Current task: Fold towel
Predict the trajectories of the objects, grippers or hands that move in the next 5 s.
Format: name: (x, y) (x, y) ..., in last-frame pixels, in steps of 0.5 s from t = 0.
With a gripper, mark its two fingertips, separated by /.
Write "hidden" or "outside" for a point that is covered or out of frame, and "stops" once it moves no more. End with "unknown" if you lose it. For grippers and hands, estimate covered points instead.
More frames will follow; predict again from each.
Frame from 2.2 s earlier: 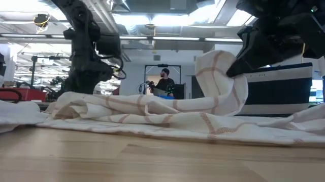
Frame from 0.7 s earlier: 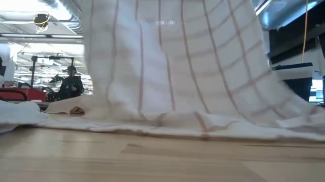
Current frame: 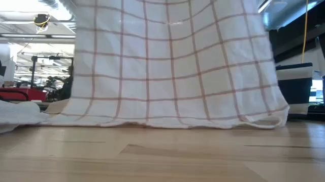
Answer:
white towel with red checks: (174, 59) (166, 53) (158, 47) (156, 54) (145, 60) (162, 71) (157, 97) (157, 104) (157, 111) (158, 118) (160, 126)
robot's left gripper: outside outside outside outside outside outside (63, 47)/(63, 47) (59, 77)/(60, 78) (72, 59)/(70, 56) (42, 114)/(35, 113) (62, 55)/(53, 41)
robot's right gripper: outside outside outside outside outside outside (250, 58)/(249, 58) (249, 84)/(248, 83) (215, 50)/(211, 57) (291, 118)/(273, 116) outside/(323, 83)

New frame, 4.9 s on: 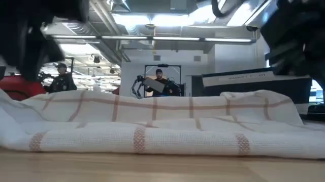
pale pink cloth: hidden hidden hidden (90, 105) (90, 105) (90, 105) (90, 105) (90, 105) (90, 105) (95, 103) (99, 102)
robot's left gripper: (31, 77)/(16, 64) (99, 87)/(99, 88) (43, 127)/(39, 129) (40, 128)/(36, 130) (43, 122)/(39, 122) (87, 83)/(89, 85) (77, 113)/(80, 115) (87, 95)/(91, 96) (95, 105)/(99, 106) (103, 96)/(108, 97) (92, 61)/(94, 57)
robot's right gripper: outside (212, 77)/(209, 71) (208, 98)/(203, 93) (215, 107)/(208, 99) (221, 93)/(214, 88) (222, 71)/(217, 71) (242, 116)/(235, 112) (259, 121)/(250, 118) (220, 105)/(217, 104) stops

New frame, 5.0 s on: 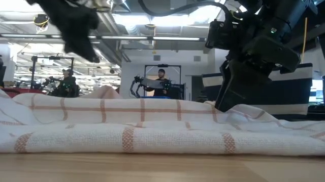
navy and white striped basket: (258, 93) (258, 93) (258, 93) (258, 93) (256, 95) (251, 95) stops
robot's left gripper: (92, 61)/(94, 57) (56, 58)/(52, 52) (45, 87)/(41, 85) (59, 72)/(58, 69) (74, 96)/(74, 94) (52, 119)/(52, 119) (50, 120)/(50, 120) (49, 120)/(49, 120) (60, 106)/(60, 105) (69, 86)/(67, 83) (70, 86)/(69, 83)
robot's right gripper: (219, 104)/(215, 102) (219, 104)/(216, 103) (258, 86)/(247, 86) (242, 92)/(235, 90) (236, 108)/(231, 102) (238, 116)/(231, 109) (235, 105)/(228, 97) (247, 120)/(239, 112) (240, 99)/(232, 92) (228, 109)/(224, 104) (214, 104)/(212, 101)

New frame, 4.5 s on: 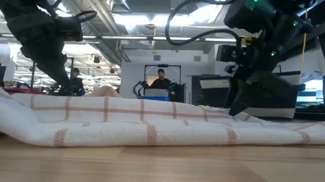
white towel with red checks: (156, 123) (158, 122) (160, 120) (164, 118) (168, 115) (170, 113) (170, 114) (166, 113) (167, 113) (168, 114) (170, 110)
robot's left gripper: (69, 86)/(67, 83) (70, 86)/(69, 83) (69, 87)/(68, 84) (63, 96)/(63, 94) (48, 81)/(42, 69) (55, 85)/(56, 81) outside/(0, 96) (34, 88)/(27, 78) outside (25, 82)/(5, 72) (19, 112)/(4, 116)
robot's right gripper: (228, 109)/(224, 104) (214, 104)/(212, 101) (236, 68)/(236, 68) (257, 30)/(257, 30) (254, 42)/(254, 42) (252, 45)/(252, 45) stops

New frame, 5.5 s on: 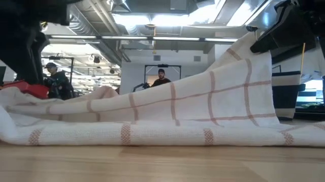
white towel with red checks: (168, 110) (168, 110) (168, 110) (166, 109) (155, 110) (152, 110) (153, 110) (153, 115) (154, 119) (155, 122) (155, 122)
robot's left gripper: (40, 84)/(35, 84) (40, 85)/(26, 86) (49, 96)/(33, 103) (45, 92)/(44, 93) (65, 51)/(65, 51) (63, 64)/(63, 65) (66, 76)/(66, 76) (64, 90)/(64, 90) (63, 92)/(64, 97) (67, 74)/(68, 78) (36, 106)/(32, 105)
robot's right gripper: (250, 44)/(250, 43) (250, 44)/(250, 44) (250, 44)/(250, 44) (250, 44)/(250, 44) (237, 55)/(237, 54) (233, 75)/(233, 74) (230, 81)/(230, 81) (228, 91)/(229, 90) (224, 99)/(226, 97) (234, 96)/(235, 92) (277, 119)/(266, 116)

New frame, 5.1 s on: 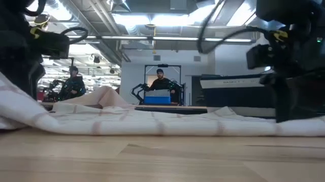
white towel with red checks: (155, 122) (157, 124) (160, 126) (162, 139) (162, 143) (162, 143) (162, 143) (162, 143) stops
robot's left gripper: (34, 110)/(30, 110) (71, 76)/(69, 73) (75, 114)/(75, 114) (37, 126)/(26, 118) (91, 70)/(94, 67) (55, 111)/(61, 107) (69, 114)/(76, 109) (78, 111)/(84, 107) (81, 109)/(81, 109) (94, 97)/(94, 97) (94, 97)/(94, 97)
robot's right gripper: (293, 124)/(280, 121) outside (259, 104)/(253, 101) outside (263, 76)/(252, 74) (252, 105)/(248, 104) (252, 106)/(247, 105) (250, 105)/(246, 104) (270, 97)/(262, 97) (307, 104)/(301, 105) (305, 113)/(300, 113)

